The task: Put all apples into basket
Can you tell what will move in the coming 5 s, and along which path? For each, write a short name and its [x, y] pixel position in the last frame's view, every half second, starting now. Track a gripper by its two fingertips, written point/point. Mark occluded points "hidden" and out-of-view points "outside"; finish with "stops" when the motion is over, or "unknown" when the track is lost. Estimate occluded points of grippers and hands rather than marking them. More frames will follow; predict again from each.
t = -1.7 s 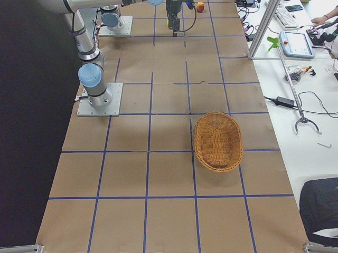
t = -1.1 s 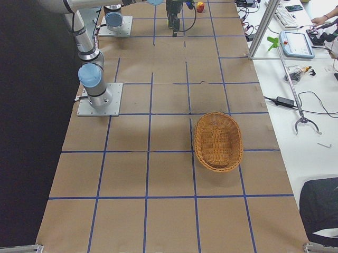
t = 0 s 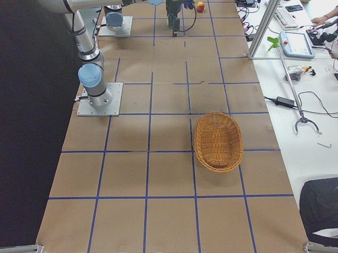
green apple: hidden hidden hidden [187, 33] [190, 50] [191, 54] [190, 55] [190, 56] [190, 56] [191, 56] [194, 56]
robot's left gripper: [173, 18]/[174, 24] [174, 19]/[175, 23] [181, 17]/[181, 22] [194, 33]/[193, 38] [195, 49]/[194, 55] [192, 50]/[191, 56] [197, 31]/[197, 38] outside/[191, 2] outside outside/[172, 5] [171, 2]/[170, 8]
robot's right gripper: [171, 28]/[174, 37] [171, 28]/[174, 37] [171, 28]/[174, 37] [171, 28]/[174, 37] [171, 28]/[175, 37] [173, 30]/[173, 39] [177, 37]/[174, 47] [187, 45]/[185, 54] [189, 43]/[189, 52] [191, 49]/[192, 56] [192, 53]/[193, 59]

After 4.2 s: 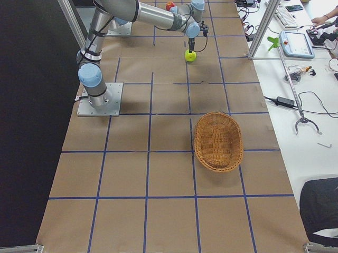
green apple: [190, 56] [192, 56] [195, 56] [204, 73] [209, 110] [210, 140] [212, 152] stops
red apple: [170, 7] [170, 7] [170, 7] [171, 7] [171, 6] [176, 13] [185, 29] [188, 42] [192, 54] stops
robot's left gripper: outside/[174, 1] [172, 1]/[171, 6] [171, 3]/[170, 8] [174, 4]/[173, 10] [174, 4]/[172, 9] [177, 13]/[175, 18] [189, 27]/[186, 32] [197, 43]/[195, 49] [196, 48]/[193, 55] [198, 31]/[196, 38] outside/[189, 3]
robot's right gripper: [190, 44]/[190, 53] [191, 51]/[193, 58] [195, 52]/[196, 59] [207, 65]/[209, 73] [210, 107]/[214, 117] [213, 142]/[218, 153] [213, 146]/[219, 158] [211, 138]/[218, 153] [204, 107]/[210, 121] [192, 79]/[195, 91] [192, 57]/[193, 67]

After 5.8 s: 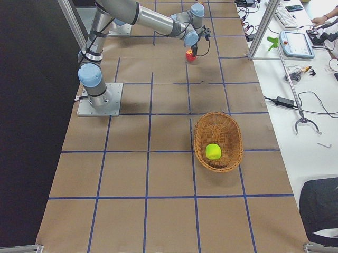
red apple: [191, 55] [191, 55] [198, 73] [206, 94] [210, 111] [209, 127] [209, 137] stops
red-yellow apple: hidden [200, 7] [200, 7] [200, 7] [199, 14] [198, 26] [196, 34] hidden hidden hidden hidden
robot's left gripper: outside/[197, 1] [200, 0]/[198, 5] [200, 3]/[199, 8] [200, 6]/[199, 11] [202, 7]/[201, 10] [202, 16]/[201, 20] [191, 43]/[190, 48] [187, 52]/[186, 57] [188, 48]/[187, 55] [191, 28]/[191, 34] outside/[181, 2]
robot's right gripper: [193, 47]/[194, 56] [192, 50]/[192, 58] [201, 52]/[201, 59] [210, 80]/[211, 89] [211, 115]/[215, 125] [210, 128]/[214, 138] [209, 128]/[214, 142] [204, 115]/[209, 129] [197, 83]/[199, 95] [192, 61]/[193, 70] [193, 48]/[192, 57]

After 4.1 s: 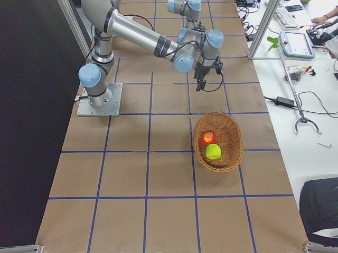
red-yellow apple: hidden hidden hidden [187, 55] [192, 55] [197, 55] [201, 75] [206, 97] [211, 119] [213, 124] [212, 124]
robot's left gripper: [188, 46]/[187, 54] [190, 21]/[191, 27] outside outside outside outside stops
robot's right gripper: [195, 79]/[197, 91] [193, 57]/[192, 67] [192, 47]/[191, 56] [189, 47]/[188, 56] [187, 51]/[186, 59] [195, 52]/[195, 58] [209, 74]/[210, 81] [212, 109]/[216, 117] [209, 119]/[213, 127] [207, 112]/[212, 125] [198, 72]/[203, 84]

